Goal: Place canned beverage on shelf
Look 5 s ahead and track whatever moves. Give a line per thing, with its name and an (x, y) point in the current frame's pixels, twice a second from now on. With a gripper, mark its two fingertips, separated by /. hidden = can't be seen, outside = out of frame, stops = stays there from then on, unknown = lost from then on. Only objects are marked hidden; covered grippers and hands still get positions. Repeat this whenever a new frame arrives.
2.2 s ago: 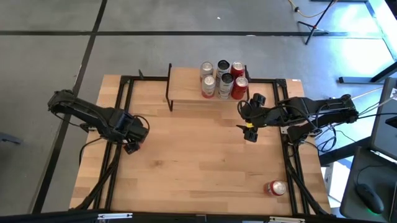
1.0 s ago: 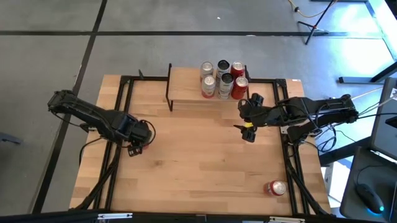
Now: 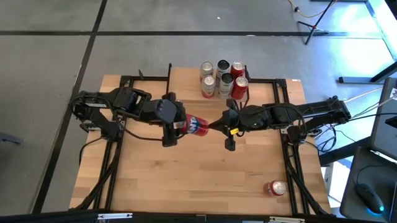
red Fanta can: (194, 125) (193, 112) (193, 100) (192, 90) (191, 79) (192, 77) stops
robot's left gripper: (186, 116)/(187, 130) (194, 111)/(196, 125) (189, 88)/(192, 101) (191, 72)/(192, 82) (190, 70)/(191, 79) (190, 70)/(192, 79) (188, 59)/(192, 74) (186, 77)/(188, 93) (182, 119)/(184, 136) (169, 132)/(169, 150) (165, 140)/(163, 159)
robot's right gripper: (209, 126)/(209, 125) (204, 129)/(205, 127) (220, 114)/(220, 112) (230, 105)/(231, 103) (231, 99)/(232, 97) (231, 99)/(232, 97) (228, 100)/(229, 99) (227, 110)/(228, 108) (232, 133)/(232, 130) (234, 142)/(236, 127) (254, 169)/(265, 158)

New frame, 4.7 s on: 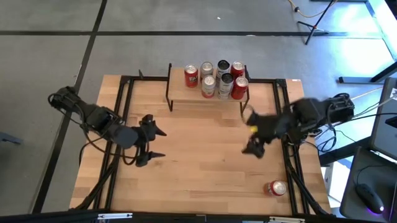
red Fanta can: (275, 188) (275, 188) hidden (275, 188) (275, 188) hidden (236, 170) (214, 155) (208, 147) hidden (205, 147)
robot's left gripper: (166, 136)/(165, 155) (165, 141)/(162, 160) (165, 141)/(162, 160) (165, 141)/(162, 160) (165, 141)/(162, 160) (165, 143)/(161, 162) (164, 143)/(160, 162) (164, 144)/(160, 162) (163, 143)/(161, 161) (164, 143)/(162, 162) (166, 139)/(164, 158)
robot's right gripper: (242, 152)/(248, 140) (262, 178)/(275, 169) (274, 192)/(287, 184) (271, 192)/(284, 184) (271, 192)/(284, 185) (271, 192)/(280, 186) (245, 180)/(252, 171) (218, 158)/(220, 147) (214, 149)/(214, 138) (210, 150)/(209, 138) (203, 151)/(203, 138)

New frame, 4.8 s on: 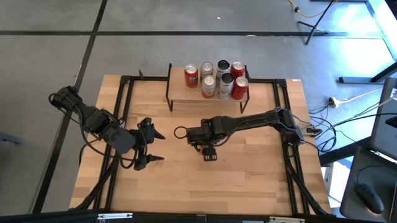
red Fanta can: (205, 147) (205, 148) (205, 148) (205, 149) (205, 149) (205, 149) (206, 148) (206, 140) (203, 123) (199, 106) (194, 88)
robot's left gripper: (165, 140)/(164, 158) (166, 139)/(165, 158) (166, 139)/(165, 158) (176, 144)/(175, 162) (199, 137)/(199, 152) (204, 138)/(205, 152) (206, 141)/(208, 155) (207, 140)/(210, 150) (195, 103)/(202, 112) (190, 85)/(199, 91) (190, 84)/(199, 90)
robot's right gripper: (206, 150)/(205, 137) (205, 153)/(205, 140) (205, 155)/(204, 140) (214, 165)/(212, 148) (245, 169)/(247, 152) (248, 166)/(251, 150) (249, 161)/(253, 146) (248, 161)/(253, 145) (247, 157)/(252, 141) (247, 155)/(253, 139) (248, 154)/(253, 138)

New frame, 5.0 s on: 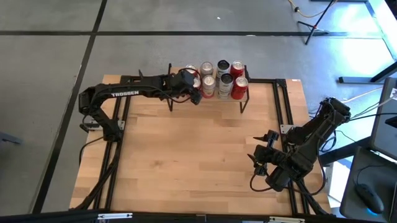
robot's left gripper: (190, 84)/(199, 90) (188, 83)/(199, 91) (189, 79)/(200, 89) (188, 78)/(199, 88) (189, 79)/(199, 90) (195, 112)/(197, 127) (192, 125)/(191, 141) (173, 118)/(172, 132) (163, 117)/(163, 131) (167, 122)/(165, 137) (164, 126)/(161, 140)
robot's right gripper: (248, 154)/(253, 138) (248, 154)/(253, 138) (247, 153)/(253, 138) (247, 153)/(253, 138) (247, 154)/(253, 138) (247, 150)/(253, 134) (230, 136)/(231, 126) (218, 124)/(218, 123) (233, 117)/(233, 117) (241, 119)/(241, 119) (248, 121)/(248, 121)

